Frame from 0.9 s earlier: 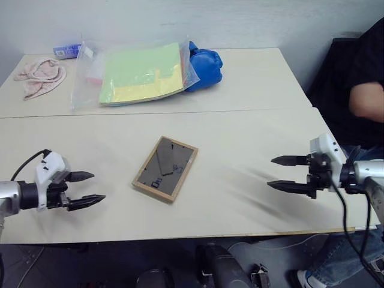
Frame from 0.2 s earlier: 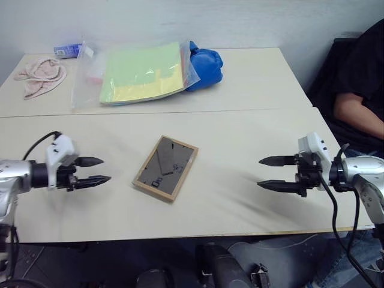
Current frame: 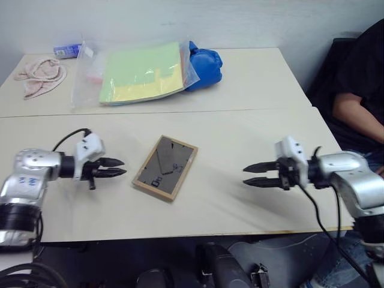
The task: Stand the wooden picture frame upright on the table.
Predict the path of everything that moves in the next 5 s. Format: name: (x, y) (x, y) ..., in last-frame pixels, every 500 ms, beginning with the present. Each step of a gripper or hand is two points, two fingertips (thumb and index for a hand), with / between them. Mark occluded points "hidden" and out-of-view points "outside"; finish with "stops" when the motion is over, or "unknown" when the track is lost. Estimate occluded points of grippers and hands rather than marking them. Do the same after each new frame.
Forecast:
wooden picture frame: (165, 169) (184, 173) (188, 173) (189, 169) (182, 163) (184, 156) (189, 148) (191, 143) (187, 139) (175, 128) (186, 129)
left gripper: (125, 163)/(127, 171) (157, 178)/(158, 178) (161, 189)/(164, 188) (185, 188)/(191, 186) (182, 185)/(186, 183) (181, 181)/(185, 179) (183, 177)/(187, 174) (186, 172)/(190, 169) (183, 168)/(187, 166) (141, 161)/(150, 176) (126, 153)/(139, 177)
right gripper: (243, 170)/(242, 181) (223, 169)/(223, 172) (217, 176)/(217, 177) (211, 180)/(211, 181) (213, 182)/(213, 184) (206, 166)/(206, 179) (197, 145)/(196, 172) (213, 129)/(213, 154) (200, 126)/(200, 136) (190, 127)/(189, 135) (192, 140)/(188, 150)
human hand: outside (365, 176)/(367, 189) (366, 177)/(367, 189) (370, 184)/(370, 196) (373, 186)/(373, 198) (371, 185)/(371, 197) (369, 183)/(369, 196) (366, 179)/(366, 191) (364, 178)/(366, 190) (364, 179)/(365, 192) (365, 181)/(366, 194)

